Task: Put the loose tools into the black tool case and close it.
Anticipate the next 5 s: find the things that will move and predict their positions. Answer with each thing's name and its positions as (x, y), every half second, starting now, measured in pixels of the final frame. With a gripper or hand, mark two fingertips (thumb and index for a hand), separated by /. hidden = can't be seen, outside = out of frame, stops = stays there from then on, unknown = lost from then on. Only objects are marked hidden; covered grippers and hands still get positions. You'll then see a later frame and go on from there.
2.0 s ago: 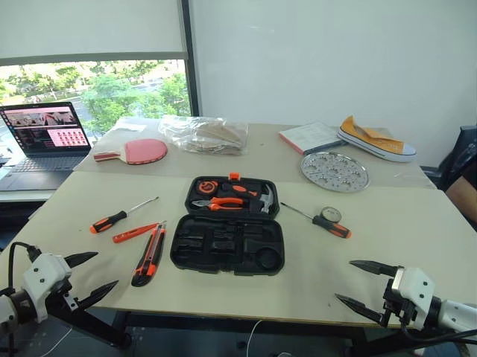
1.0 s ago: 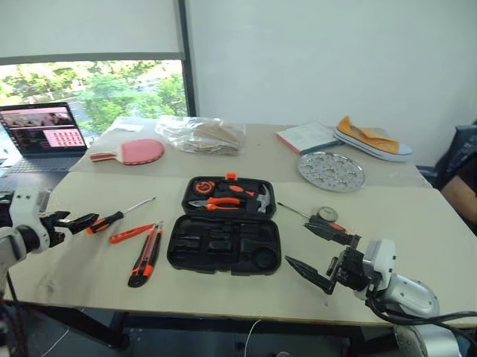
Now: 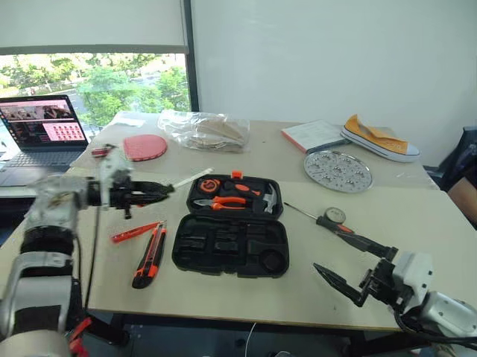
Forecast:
black and orange screwdriver: (164, 189) (203, 220) (211, 225) (213, 224) (213, 223) (214, 224) (218, 227) (222, 231) (221, 230) (218, 230) (213, 230)
black and orange screwdriver: (325, 222) (321, 221) (320, 221) (321, 221) (322, 221) (323, 221) (325, 223) (328, 225) (325, 224) (320, 222) (314, 220)
orange voltage tester pen: (136, 231) (133, 233) (133, 234) (135, 233) (135, 233) (136, 234) hidden hidden hidden (133, 239) (130, 240)
orange and black utility knife: (150, 257) (146, 258) (146, 258) (148, 257) (148, 257) (149, 258) (153, 259) (157, 260) (153, 261) (146, 263) (142, 265)
roll of black tape: (335, 216) (330, 214) (329, 214) (331, 214) (331, 215) (332, 215) (335, 217) (338, 219) (334, 218) (329, 216) (323, 214)
left gripper: (173, 187)/(168, 196) (194, 218)/(196, 224) (200, 223)/(204, 229) (205, 221)/(208, 227) (210, 220)/(213, 225) (214, 220)/(216, 225) (216, 223)/(216, 228) (217, 225)/(217, 231) (164, 231)/(173, 243) (95, 239)/(117, 258) (126, 235)/(143, 259)
right gripper: (333, 231)/(313, 263) (339, 240)/(316, 269) (339, 242)/(316, 271) (336, 244)/(314, 274) (335, 247)/(313, 277) (334, 249)/(312, 278) (333, 247)/(311, 276) (333, 245)/(311, 273) (331, 243)/(309, 271) (328, 240)/(308, 269) (350, 237)/(330, 262)

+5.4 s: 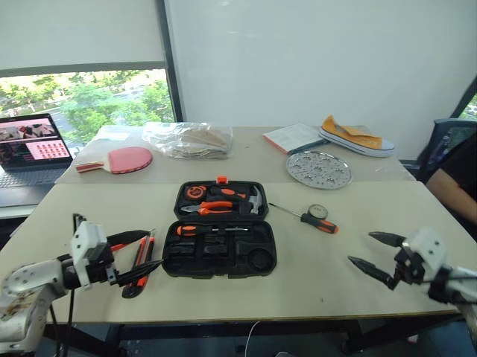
black and orange screwdriver: (309, 219) (313, 220) (312, 227) (275, 221) (236, 233) (240, 234) (239, 238) stops
left gripper: (151, 232)/(164, 260) (165, 232)/(177, 261) (168, 236)/(180, 265) (164, 240)/(176, 269) (159, 243)/(170, 273) (157, 244)/(169, 274) (157, 243)/(169, 272) (155, 241)/(169, 269) (154, 243)/(169, 271) (93, 257)/(118, 276) (89, 238)/(113, 255)
right gripper: (368, 234)/(347, 257) (339, 224)/(327, 242) (327, 229)/(321, 240) (296, 221)/(291, 234) (253, 226)/(255, 239) (256, 227)/(259, 240) (259, 222)/(263, 238) (244, 228)/(246, 236) (230, 234)/(231, 239) (251, 225)/(253, 241) (277, 222)/(272, 250)

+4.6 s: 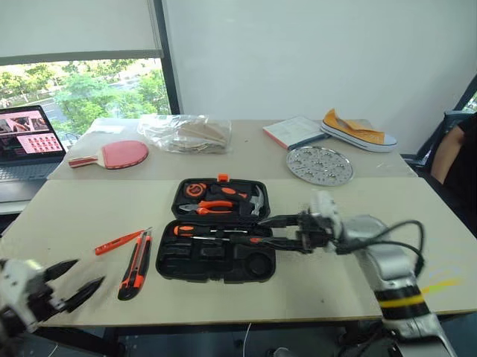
black and orange screwdriver: (207, 231) (211, 228) (210, 229) (212, 230) (212, 230) (217, 229) (215, 230) (218, 229) (216, 229) (217, 229) (211, 230)
black and orange screwdriver: (234, 239) (236, 237) (237, 238) (239, 239) (239, 239) (244, 239) (243, 239) (245, 239) (244, 239) (244, 239) (239, 239)
orange voltage tester pen: (120, 241) (125, 238) (123, 237) (145, 237) (200, 238) (207, 240) (203, 242) (204, 242) (202, 243) (203, 243) (198, 245)
orange and black utility knife: (136, 266) (140, 260) (139, 262) (140, 264) (139, 264) (145, 262) (143, 262) (145, 262) (144, 263) (145, 262) (139, 266)
black tool case: (218, 231) (221, 229) (220, 230) (223, 231) (223, 231) (228, 230) (226, 230) (229, 230) (227, 230) (227, 231) (222, 231)
left gripper: (78, 260)/(105, 277) (92, 233)/(115, 249) (116, 228)/(130, 240) (147, 231)/(150, 239) (198, 232)/(197, 242) (205, 235)/(204, 245) (203, 238)/(201, 248) (206, 228)/(203, 253) (201, 236)/(202, 240) (204, 237)/(206, 242) (128, 235)/(142, 250)
right gripper: (257, 222)/(259, 241) (282, 222)/(275, 253) (294, 222)/(283, 257) (299, 224)/(287, 259) (308, 227)/(296, 262) stops

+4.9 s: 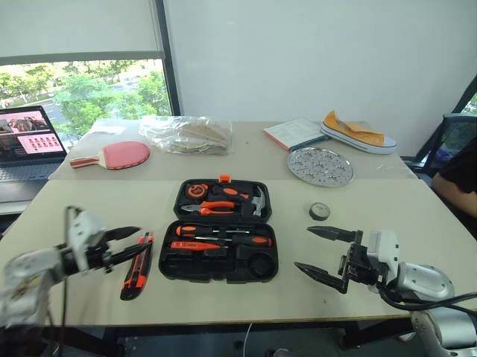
black and orange screwdriver: (209, 231) (218, 229) (211, 231) (211, 231) (211, 231) (216, 231) (220, 231) (227, 231) (224, 232) (221, 233) (219, 234)
black and orange screwdriver: (238, 239) (244, 239) (238, 239) (238, 240) (238, 240) (243, 240) (247, 240) (254, 241) (252, 241) (249, 241) (248, 241)
orange voltage tester pen: (197, 245) (205, 242) (198, 245) (198, 245) (198, 245) (203, 244) (207, 244) (214, 247) (212, 247) (209, 248) (208, 248)
orange and black utility knife: (137, 267) (147, 261) (139, 266) (172, 259) (204, 252) (206, 259) (211, 260) (221, 266) (220, 267) stops
roll of black tape: (320, 212) (328, 215) (320, 213) (321, 213) (321, 213) (326, 214) (331, 216) (334, 216) (331, 215) (327, 215) (325, 214)
black tool case: (221, 231) (229, 230) (221, 231) (221, 231) (221, 231) (227, 231) (231, 231) (237, 232) (235, 233) (232, 233) (231, 233)
left gripper: (141, 228)/(151, 243) (75, 264)/(104, 278) (134, 259)/(159, 260) (169, 251)/(183, 262) (204, 244)/(206, 264) (206, 249)/(205, 268) (211, 249)/(210, 268) (222, 244)/(222, 276) (217, 250)/(218, 262) (207, 250)/(210, 257) (184, 242)/(190, 260)
right gripper: (306, 228)/(294, 263) (302, 228)/(292, 265) (294, 224)/(285, 262) (297, 222)/(286, 260) (300, 221)/(288, 257) (301, 223)/(288, 259) (300, 223)/(286, 259) (298, 222)/(284, 257) (299, 223)/(285, 257) (310, 229)/(295, 262) (338, 242)/(320, 273)

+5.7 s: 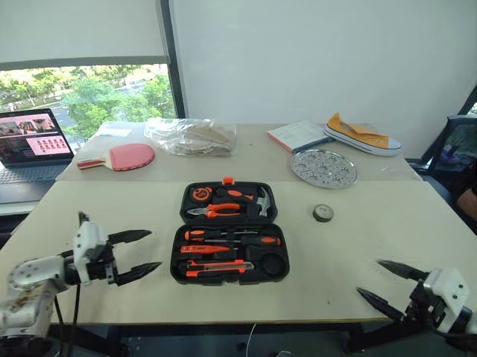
roll of black tape: (323, 213) (322, 212) (319, 212) (294, 216) (282, 238) (272, 254) (263, 247) (262, 248) (262, 248) (261, 247) (267, 255)
left gripper: (152, 232)/(162, 263) (159, 220)/(170, 248) (172, 223)/(183, 251) (179, 228)/(187, 259) (177, 234)/(185, 266) (173, 239)/(182, 270) (154, 229)/(166, 252) (153, 226)/(161, 233) (168, 236)/(173, 253) (171, 242)/(179, 275) (167, 249)/(173, 282)
right gripper: (377, 261)/(356, 288) (337, 213)/(324, 236) (316, 213)/(309, 225) (294, 222)/(290, 229) (283, 244)/(280, 253) (274, 257)/(274, 271) (278, 233)/(282, 256) (284, 227)/(283, 235) (274, 236)/(274, 249) (264, 245)/(264, 262) (269, 260)/(267, 267)

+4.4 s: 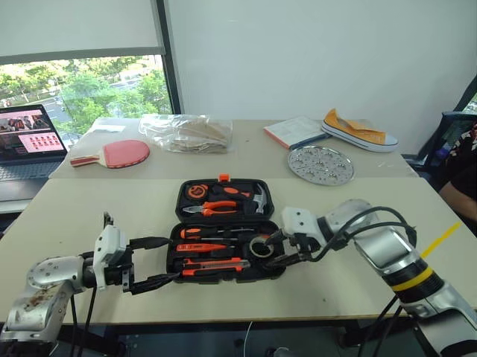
black and orange screwdriver: (214, 233) (215, 233) (215, 232) (217, 231) (209, 234) (215, 239) (217, 243) (219, 243) (217, 243) (214, 244) (212, 244)
black and orange screwdriver: (243, 239) (243, 239) (244, 239) (245, 238) (238, 239) (245, 246) (247, 253) (248, 253) (246, 253) (243, 253) (241, 252)
orange voltage tester pen: (203, 247) (203, 247) (204, 247) (206, 246) (198, 250) (203, 256) (203, 260) (205, 259) (203, 259) (200, 261) (198, 260)
orange and black utility knife: (211, 266) (211, 266) (212, 265) (214, 265) (206, 269) (213, 276) (212, 281) (213, 280) (211, 281) (208, 282) (206, 280)
roll of black tape: (261, 248) (265, 252) (271, 261) (271, 262) (265, 263) (273, 271) (273, 281) (273, 281) (272, 280) (269, 280) (267, 278)
black tool case: (226, 231) (226, 231) (226, 231) (228, 231) (220, 233) (227, 239) (229, 244) (230, 244) (228, 243) (224, 244) (222, 243)
left gripper: (172, 240)/(180, 274) (167, 248)/(174, 281) (162, 244)/(170, 275) (153, 229)/(166, 255) (167, 219)/(170, 222) (178, 229)/(180, 233) (176, 230)/(178, 233) (173, 217)/(176, 219) stops
right gripper: (265, 242)/(265, 265) (267, 257)/(265, 264) (273, 259)/(275, 270) (275, 243)/(283, 261) (275, 218)/(276, 221) (272, 225)/(273, 229) (276, 234)/(277, 238) (284, 221)/(285, 225) (278, 217)/(278, 220) (271, 216)/(272, 220) (268, 215)/(268, 219)
human hand: outside outside outside outside outside outside (458, 216)/(468, 227) (450, 209)/(459, 218) (443, 203)/(453, 214) (437, 200)/(448, 212) (434, 198)/(443, 209)

